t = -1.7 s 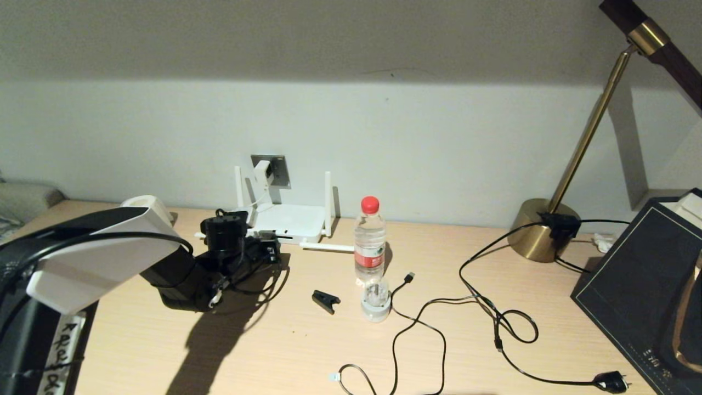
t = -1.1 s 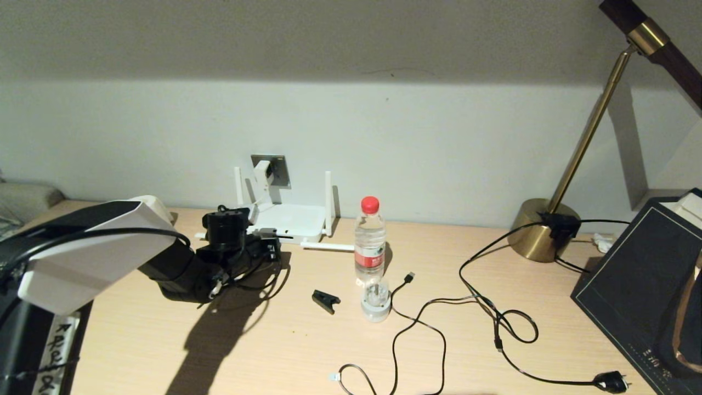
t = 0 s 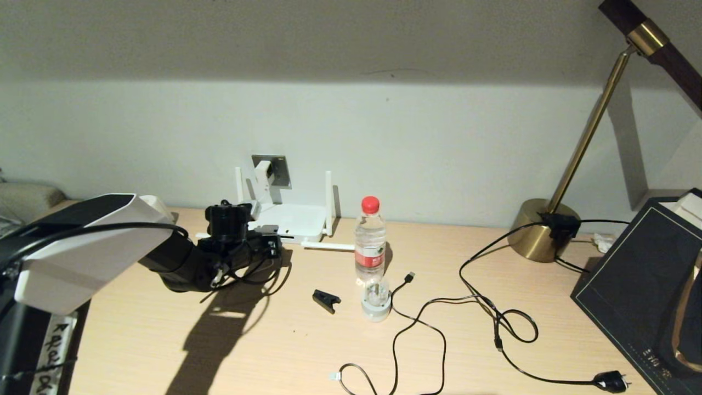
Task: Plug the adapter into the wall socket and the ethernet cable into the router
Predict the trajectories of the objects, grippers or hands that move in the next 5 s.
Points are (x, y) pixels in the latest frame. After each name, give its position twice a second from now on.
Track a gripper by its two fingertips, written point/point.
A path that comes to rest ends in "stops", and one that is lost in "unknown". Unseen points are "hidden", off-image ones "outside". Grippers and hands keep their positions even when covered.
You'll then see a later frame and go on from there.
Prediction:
robot's left gripper: (275, 236)/(277, 236) (276, 233)/(277, 233) (276, 233)/(277, 233) (276, 231)/(277, 231) (275, 229)/(277, 229) (271, 227)/(282, 227) (266, 230)/(286, 230) (261, 234)/(289, 235) (258, 237)/(292, 237) (254, 233)/(290, 240) (247, 232)/(282, 249)

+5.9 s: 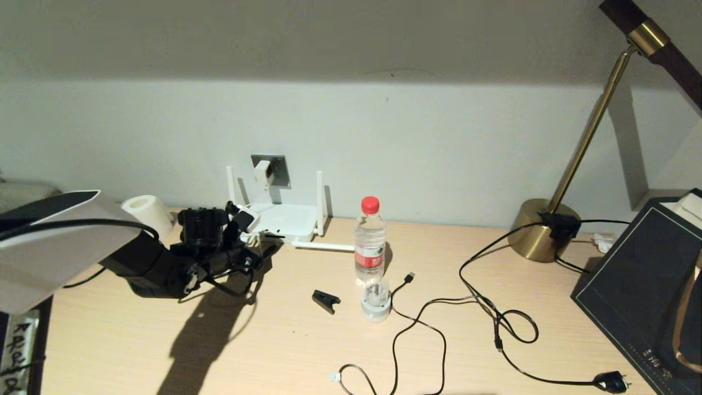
robot's left gripper: (236, 233)/(269, 255) (243, 234)/(275, 257) (239, 234)/(272, 256) (238, 232)/(270, 254) (243, 237)/(265, 252) (253, 245)/(255, 246) (253, 244)/(255, 245) (253, 241)/(255, 243) (242, 236)/(250, 241) (234, 229)/(257, 244) (245, 234)/(272, 254)

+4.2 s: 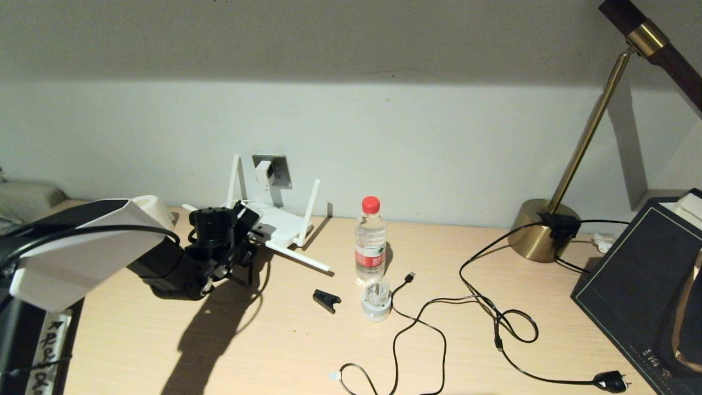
black ethernet cable: (143, 267) (139, 268) (135, 269) (132, 270) (128, 271) stops
robot's left gripper: (237, 228)/(252, 238) (235, 231)/(260, 249) (251, 236)/(280, 254) (260, 241)/(293, 249) (246, 237)/(282, 224) (215, 253)/(251, 231) (218, 260)/(253, 239) (216, 260)/(252, 242) (216, 265)/(251, 248) (215, 271)/(251, 254) (211, 297)/(251, 281)

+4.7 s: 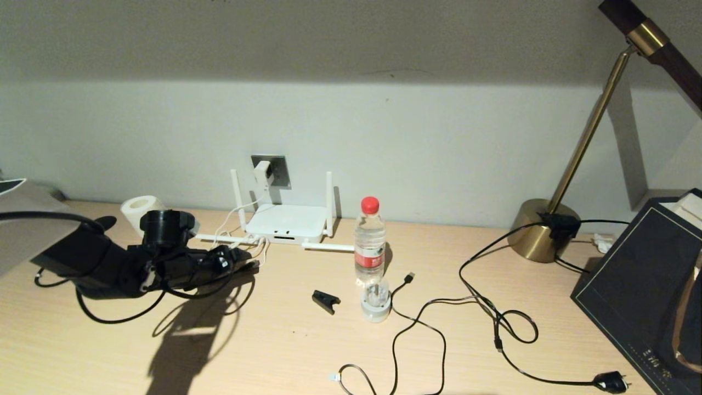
black ethernet cable: (127, 271) (126, 276) (124, 281) stops
robot's left gripper: (215, 278)/(252, 261) (209, 302)/(250, 287) (195, 292)/(240, 292) (169, 221)/(210, 256) (176, 236)/(190, 292) (195, 257)/(208, 310) (196, 257)/(211, 306) (203, 270)/(216, 319) (209, 274)/(222, 323) (213, 274)/(225, 321) (216, 272)/(229, 319)

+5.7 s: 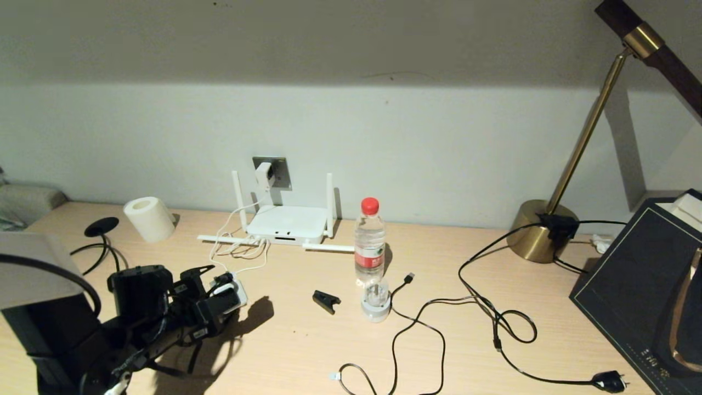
black ethernet cable: (123, 285) (123, 285) (123, 285) (124, 283) (127, 282) (133, 283) (137, 273) (145, 255) (150, 264) (150, 266) (151, 276)
robot's left gripper: (218, 280)/(232, 325) (225, 288)/(233, 316) (233, 305)/(233, 307) (232, 299)/(233, 301) (225, 292)/(226, 293) (239, 307)/(240, 308) (252, 267)/(254, 267) (266, 258)/(268, 257) (273, 266)/(274, 266) (273, 269)/(274, 268) (264, 282)/(265, 281)

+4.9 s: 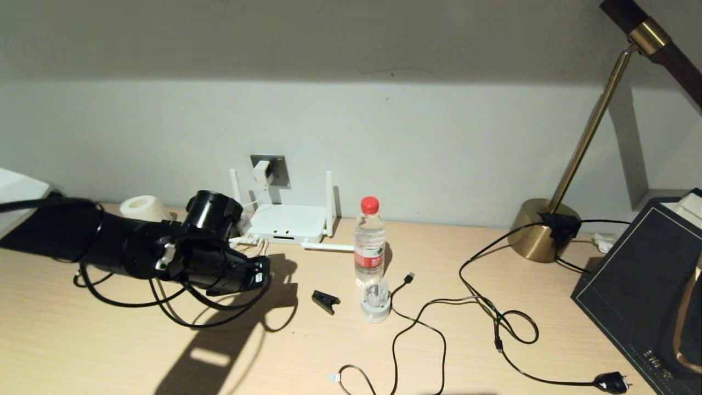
black ethernet cable: (151, 275) (152, 277) (152, 282) (151, 285) (151, 285) (150, 286) (140, 282) (136, 276) (133, 271) (138, 263) (145, 256)
robot's left gripper: (265, 281)/(267, 281) (268, 283)/(270, 283) (270, 289)/(272, 288) (273, 293)/(275, 292) (275, 292)/(277, 292) (274, 292)/(276, 292) (256, 290)/(258, 290) (243, 293)/(245, 293) (240, 283)/(242, 283) (256, 271)/(258, 271) (266, 260)/(268, 260)

